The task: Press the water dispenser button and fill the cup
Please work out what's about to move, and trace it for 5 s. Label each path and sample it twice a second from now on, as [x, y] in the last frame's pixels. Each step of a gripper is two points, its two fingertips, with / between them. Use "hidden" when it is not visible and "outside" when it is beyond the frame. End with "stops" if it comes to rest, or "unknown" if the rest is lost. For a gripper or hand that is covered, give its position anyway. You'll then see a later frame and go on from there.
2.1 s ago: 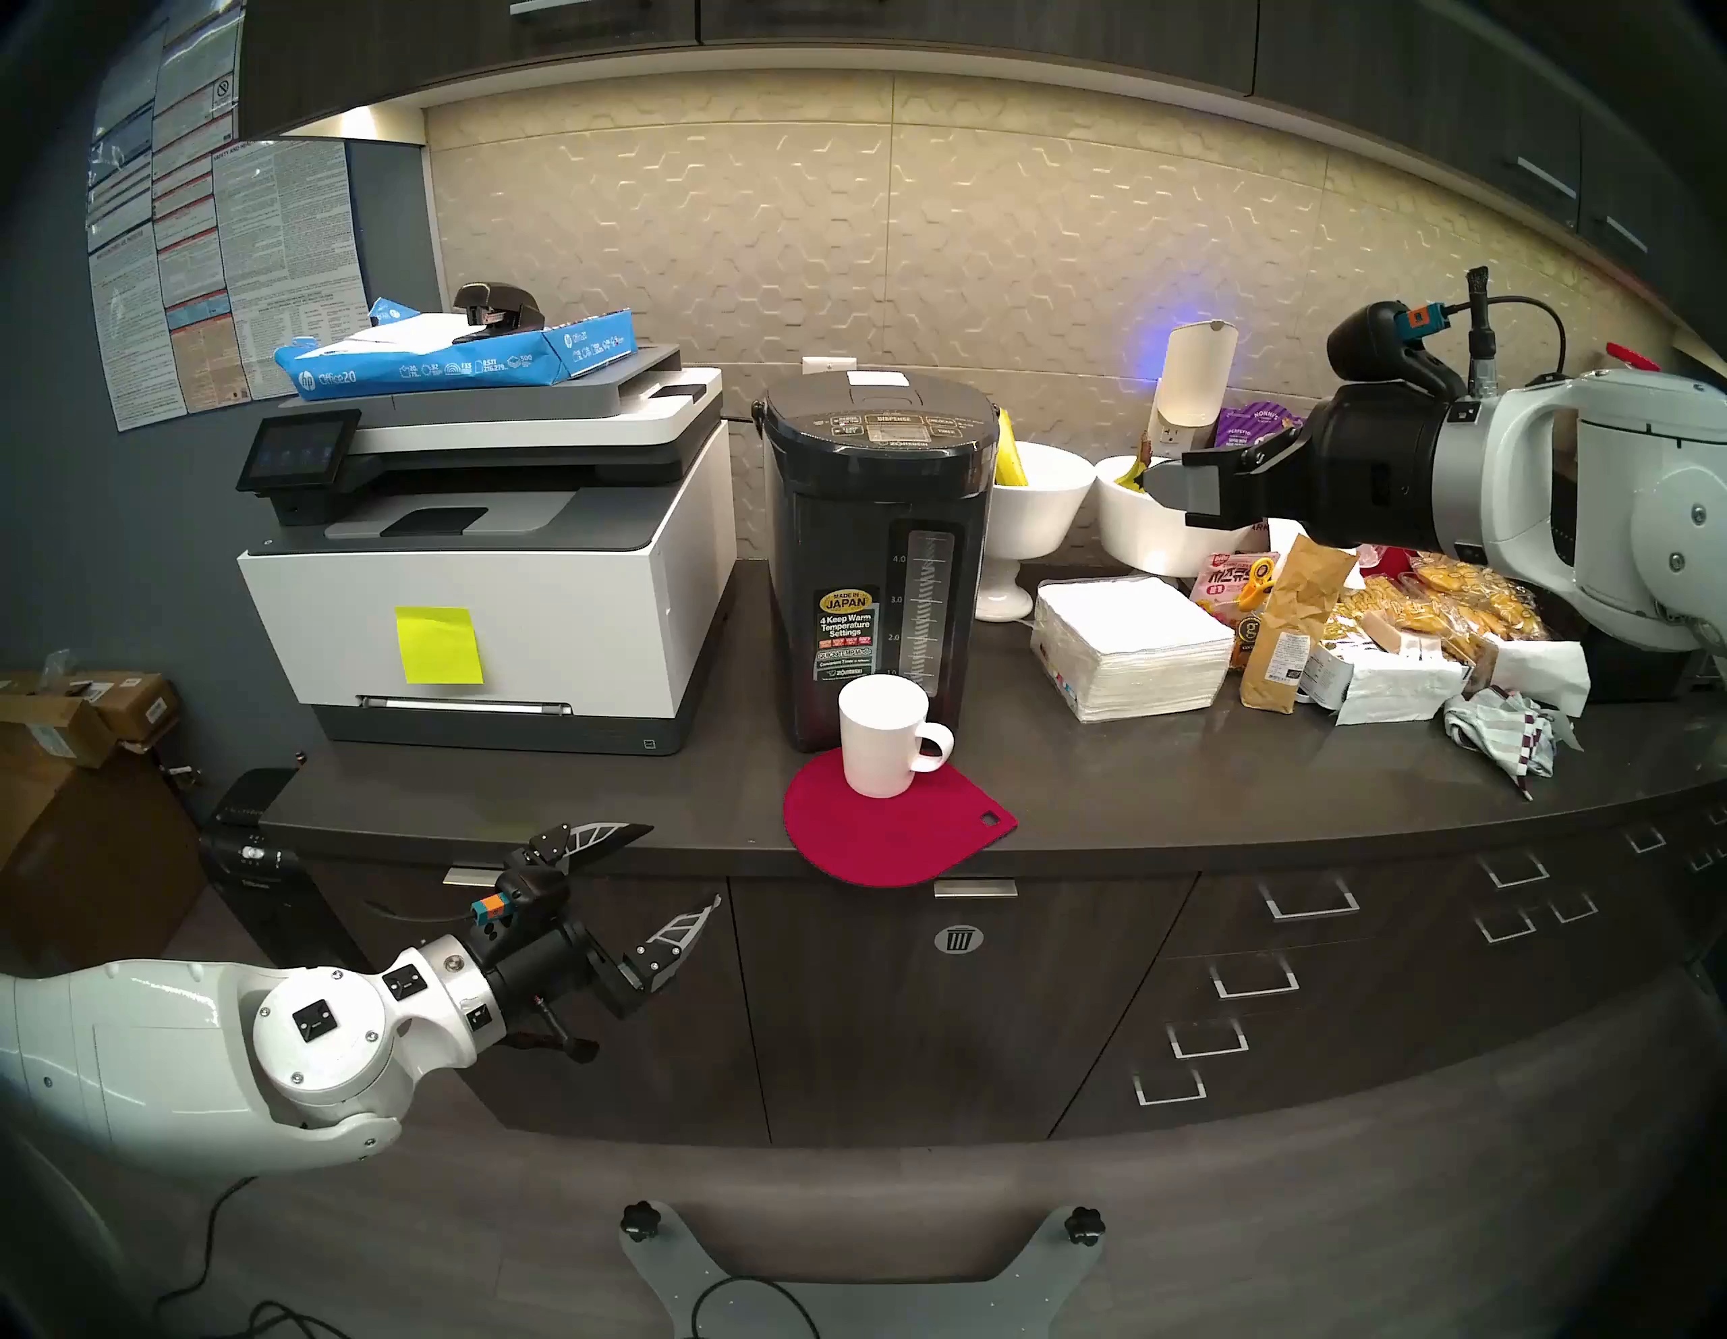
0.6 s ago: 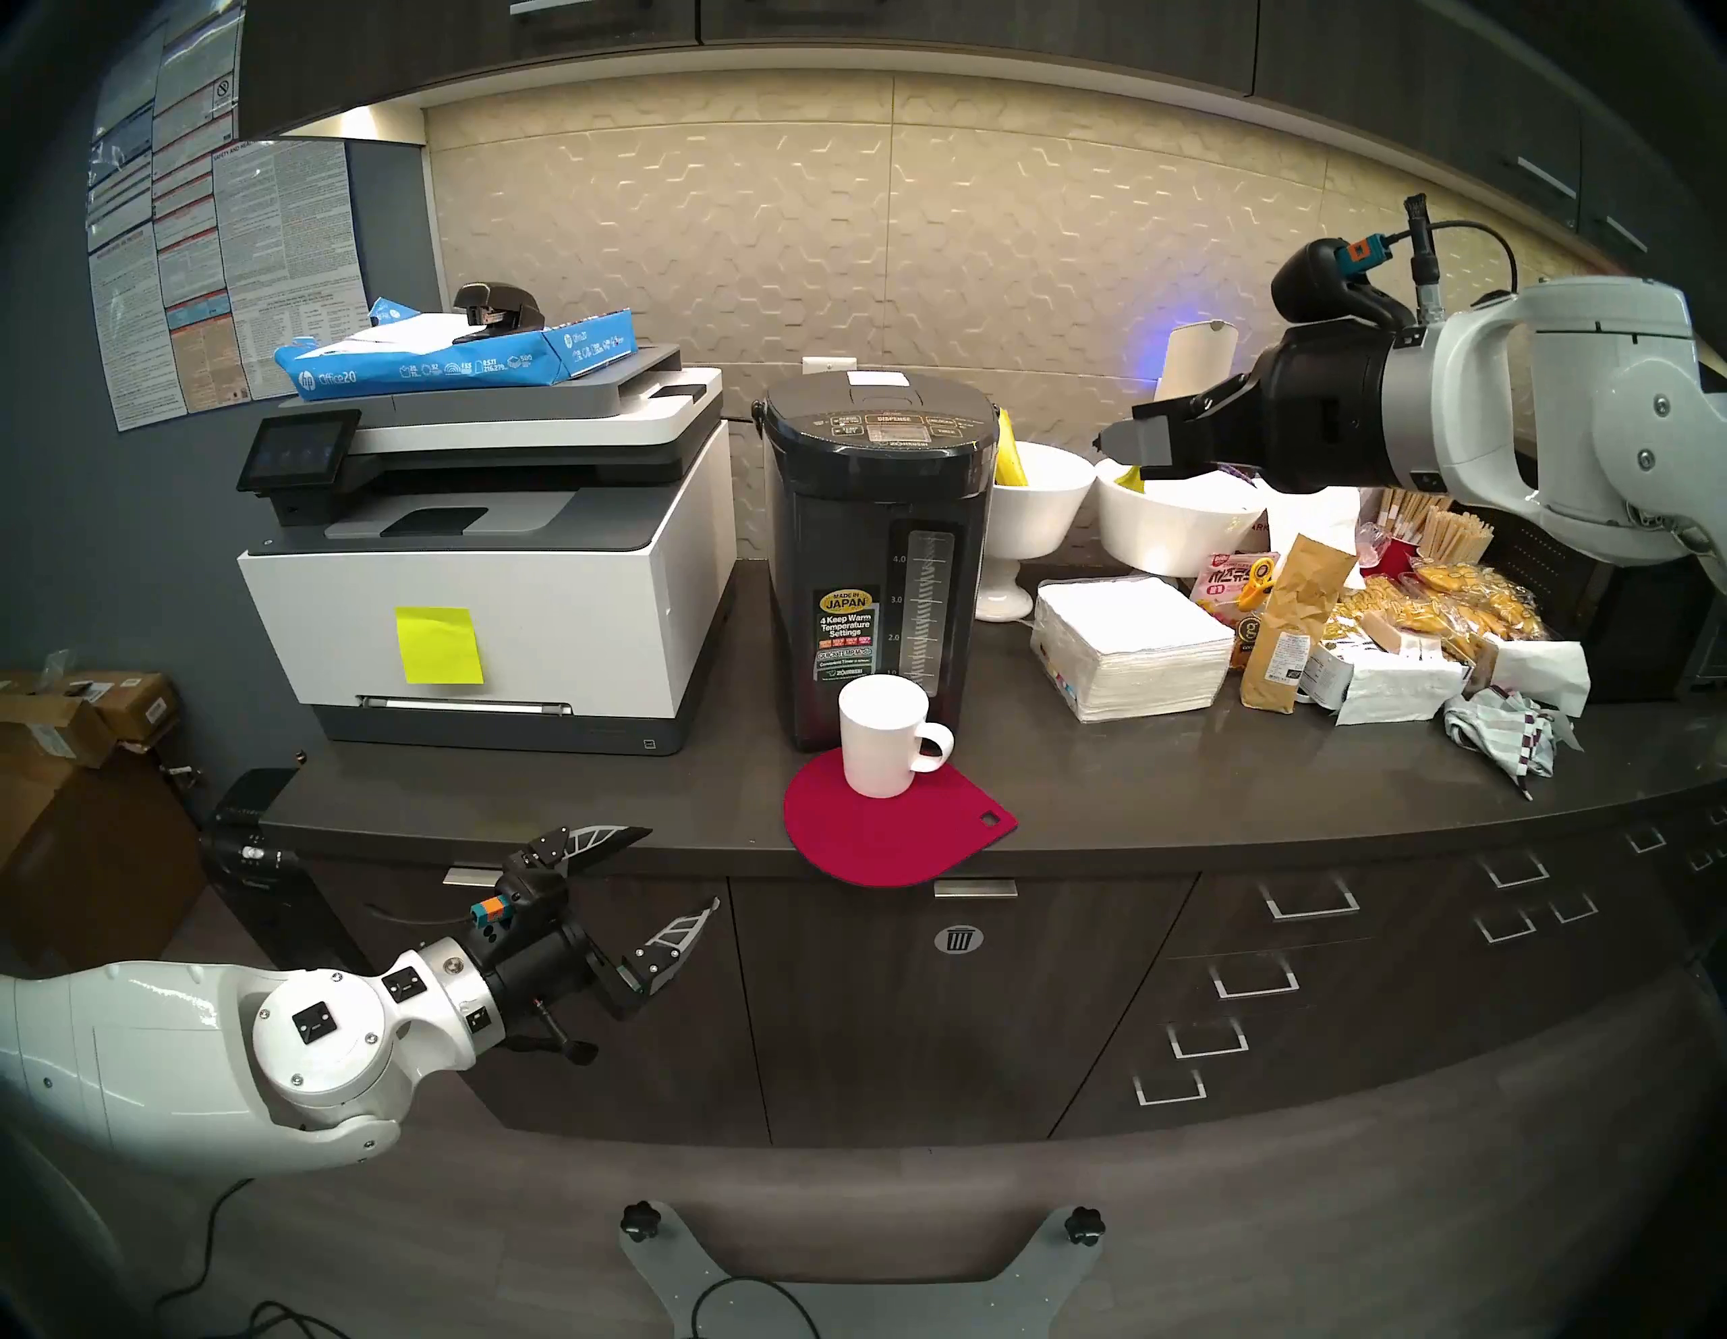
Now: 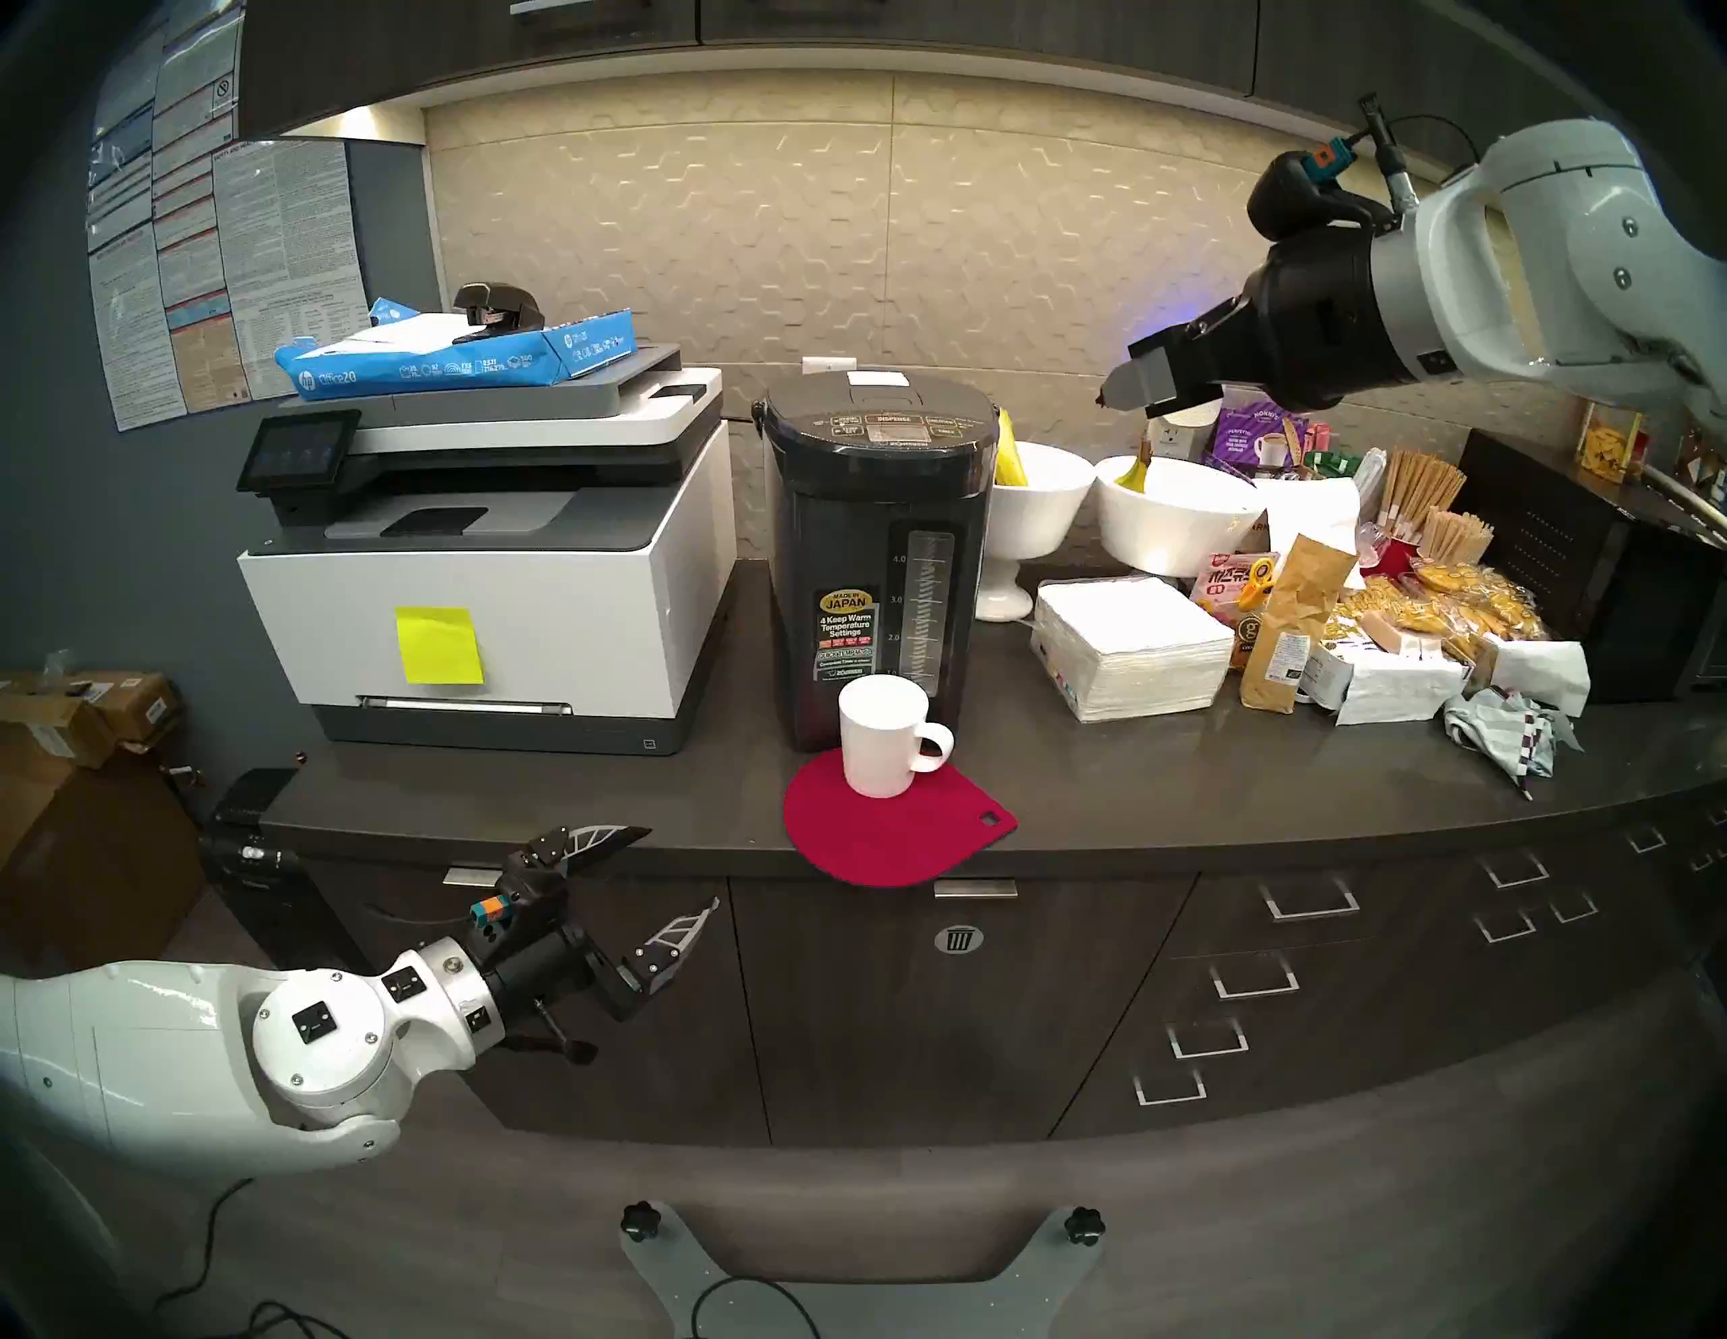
robot's right gripper: [1200, 375]/[1114, 401] [1163, 381]/[1074, 413] [1109, 356]/[1091, 362] [1065, 334]/[1062, 335] [1048, 340]/[1045, 341] [1029, 357]/[1026, 359] [991, 376]/[988, 378] [983, 372]/[980, 374] [981, 376]/[978, 378] [949, 384]/[946, 386] [949, 389]/[947, 391]

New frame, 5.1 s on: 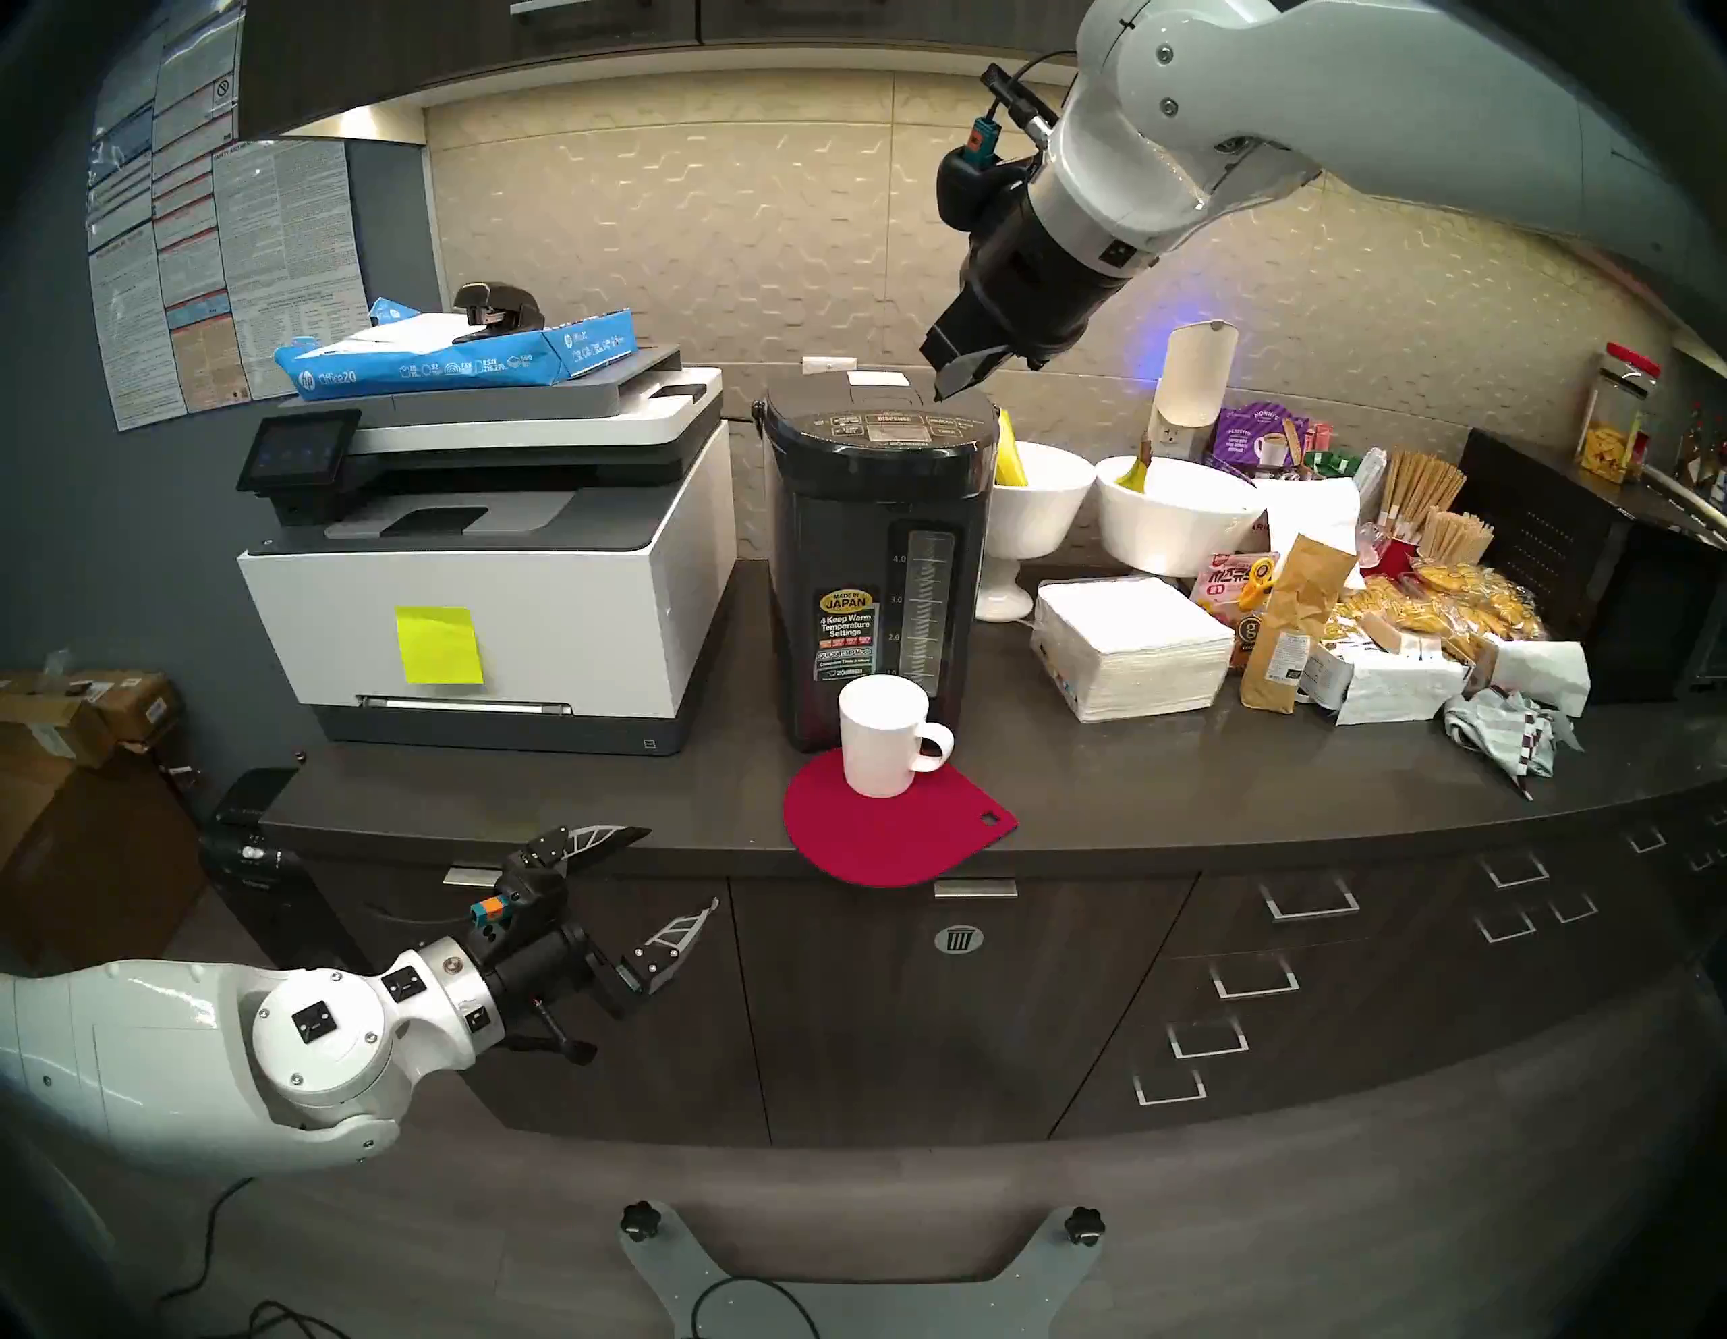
robot's right gripper: [952, 390]/[950, 392] [1003, 324]/[935, 365] [1009, 277]/[938, 316] [1012, 275]/[943, 313] [1020, 266]/[954, 307] [982, 326]/[980, 328] [984, 341]/[982, 343] [959, 377]/[957, 379] [946, 401]/[944, 403] [947, 412]/[945, 414] [960, 409]/[958, 411]

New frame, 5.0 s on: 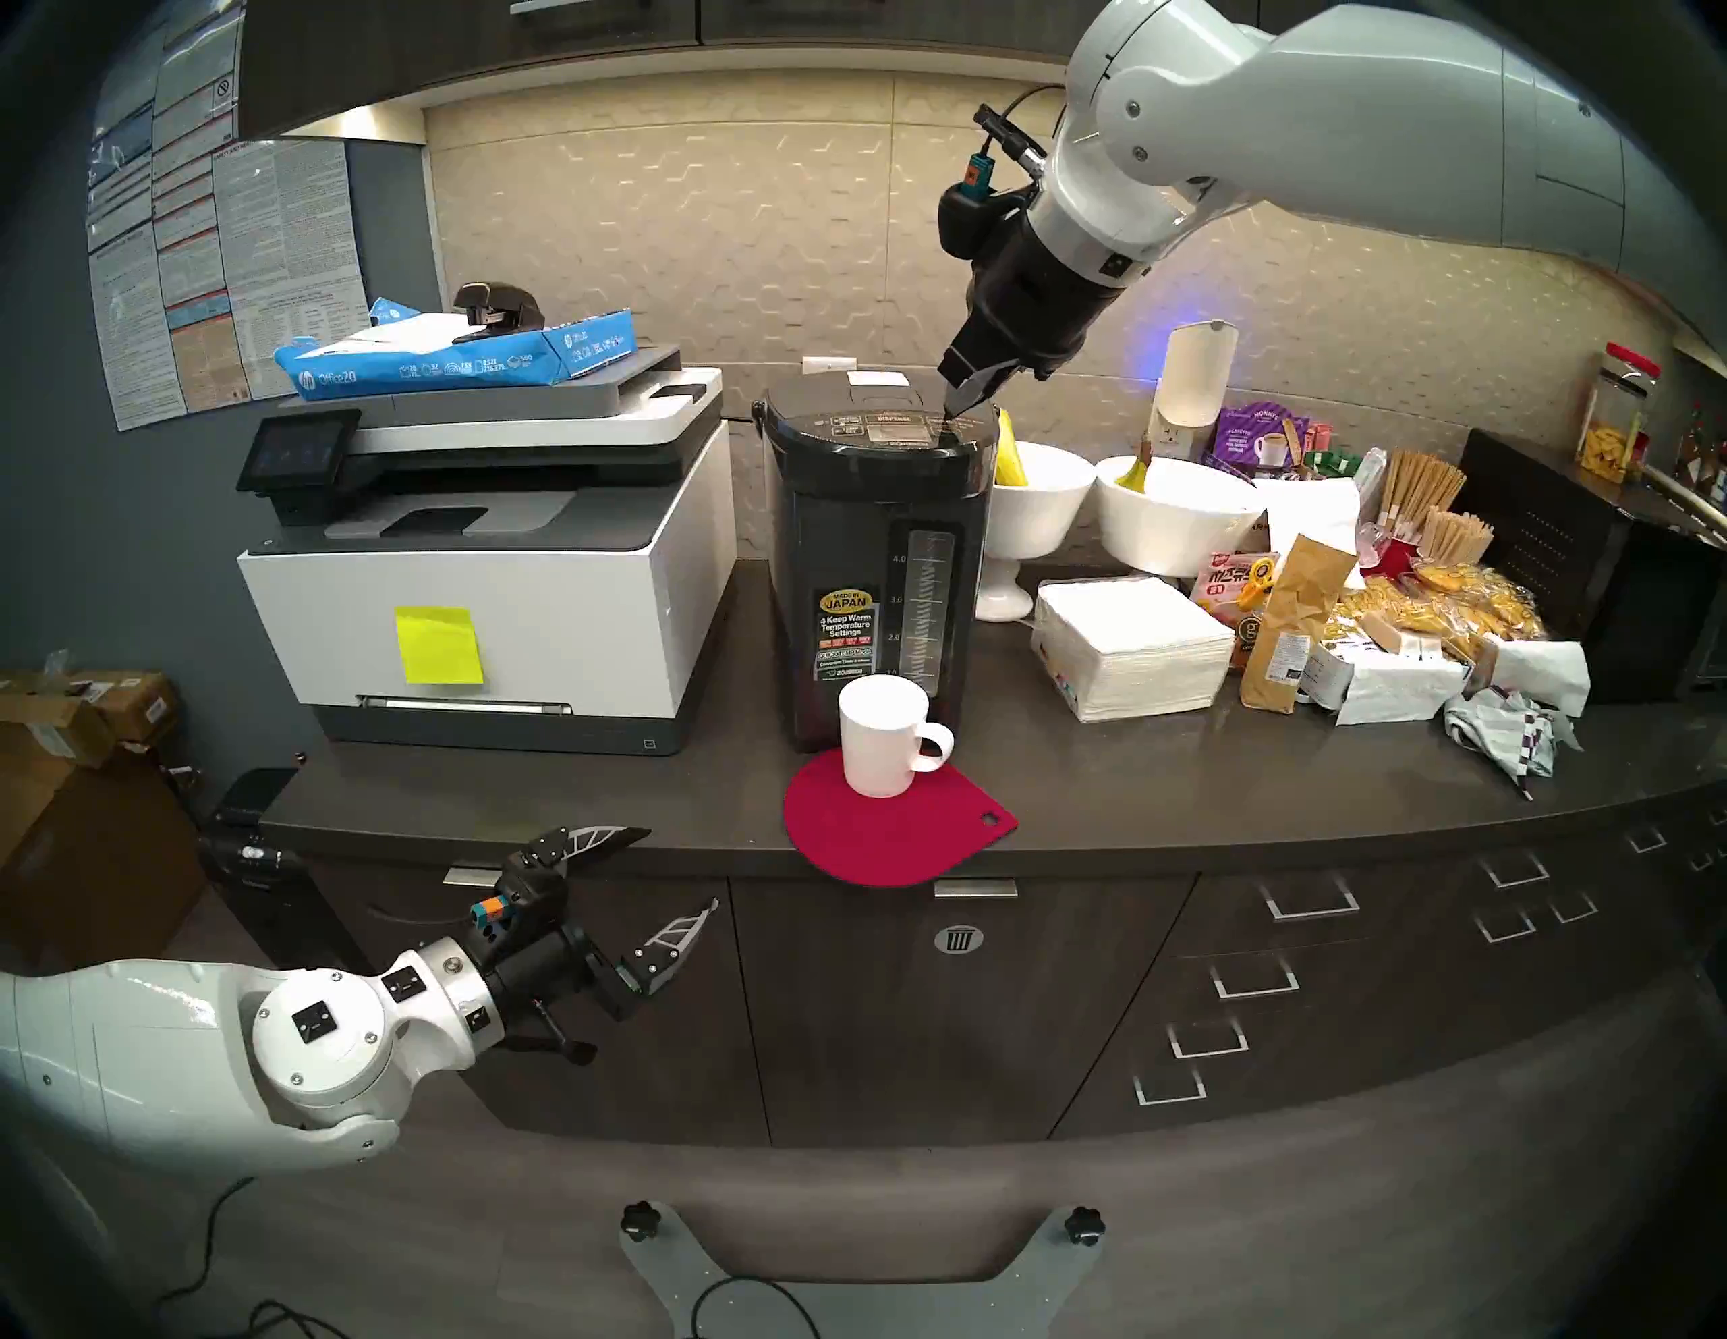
robot's right gripper: [960, 409]/[958, 411] [962, 417]/[959, 419] [959, 419]/[957, 421] [950, 412]/[948, 414] [930, 408]/[927, 410] [928, 404]/[926, 405] [905, 407]/[902, 409] [901, 411]/[899, 413] [910, 414]/[907, 415] [921, 421]/[919, 423] [923, 422]/[920, 424]

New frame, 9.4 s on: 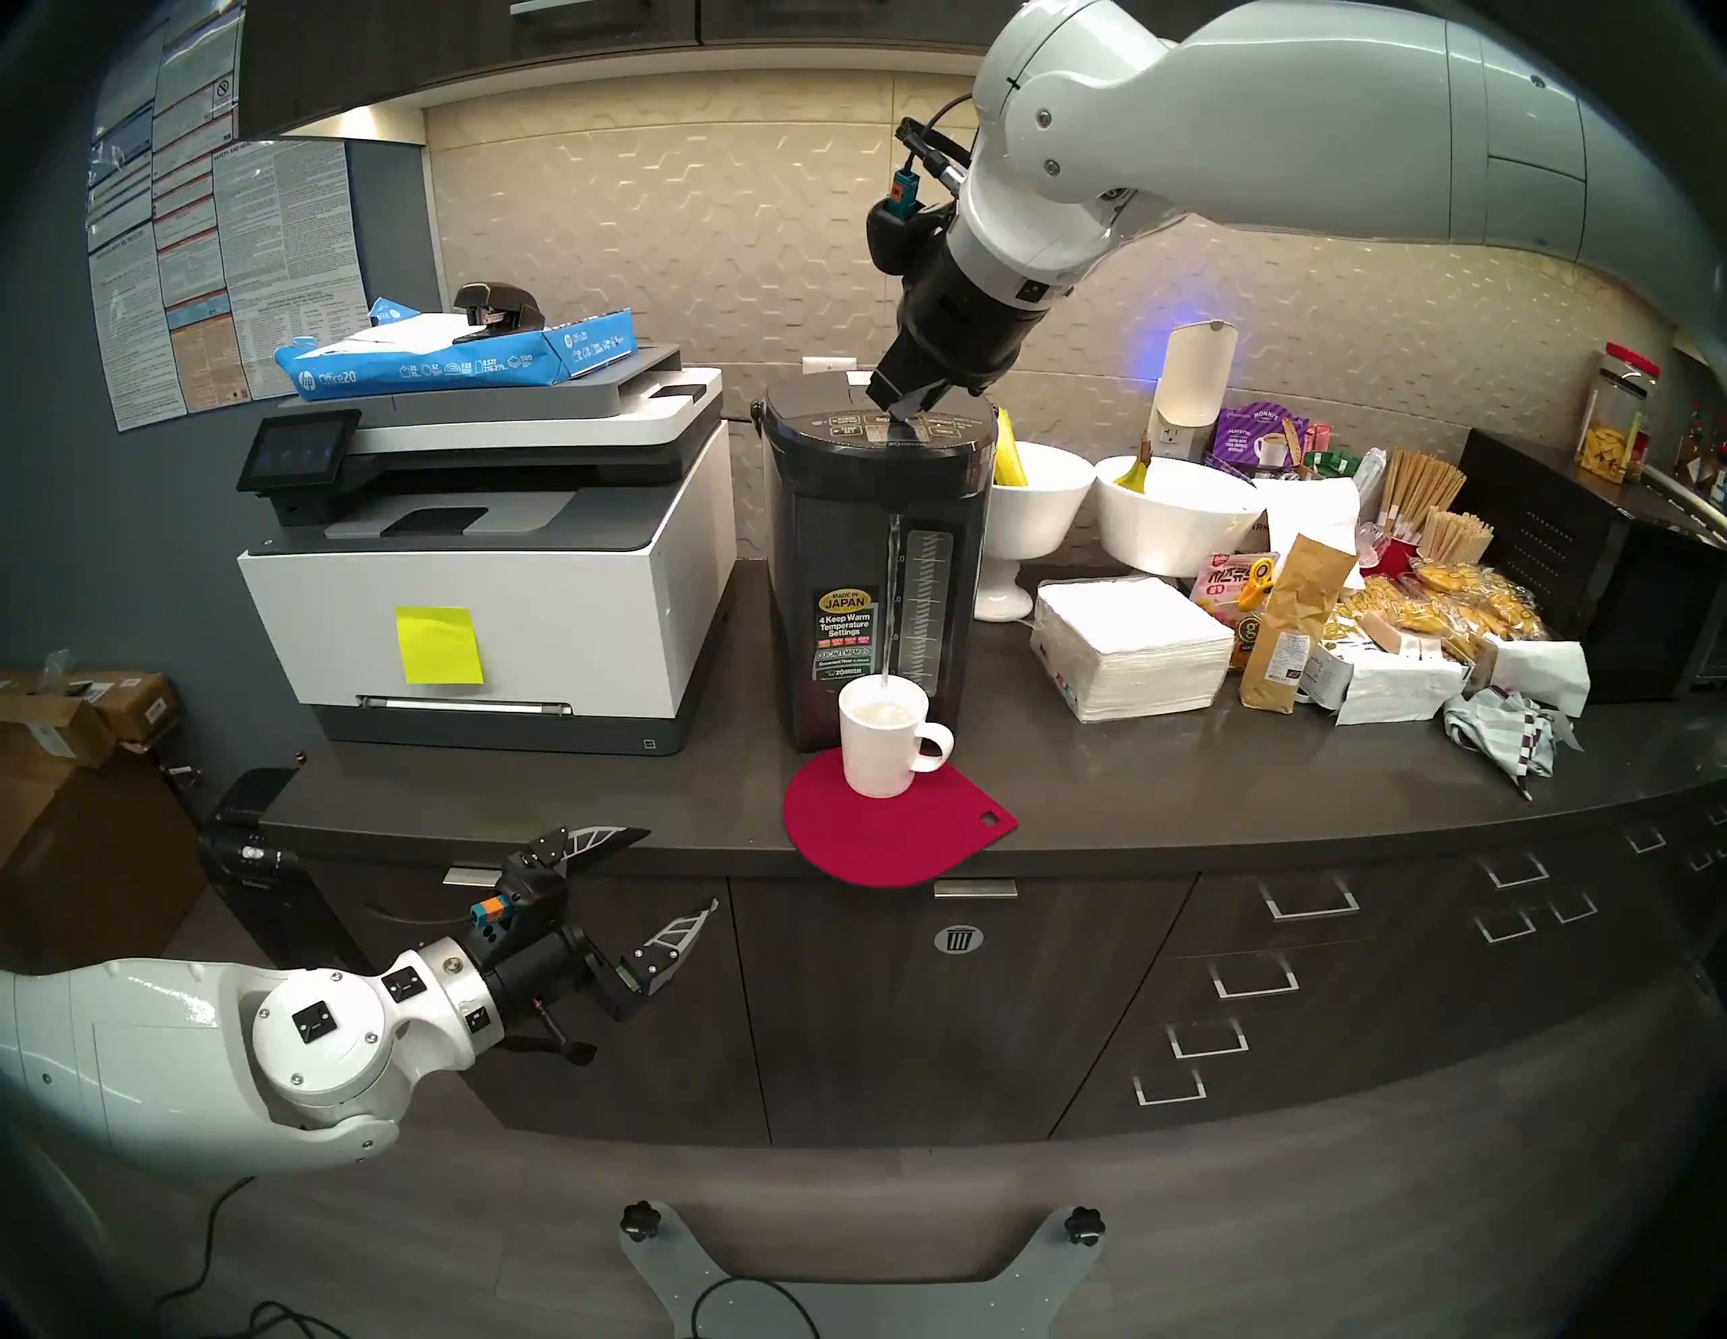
robot's right gripper: [906, 418]/[904, 420] [904, 413]/[901, 415] [902, 405]/[900, 407] [935, 327]/[932, 329] [1002, 203]/[999, 204] [1089, 194]/[1086, 195] [1159, 239]/[1157, 240] [1200, 319]/[1197, 319] [1183, 427]/[1180, 428] [1192, 525]/[1189, 526] [1208, 529]/[1205, 530]

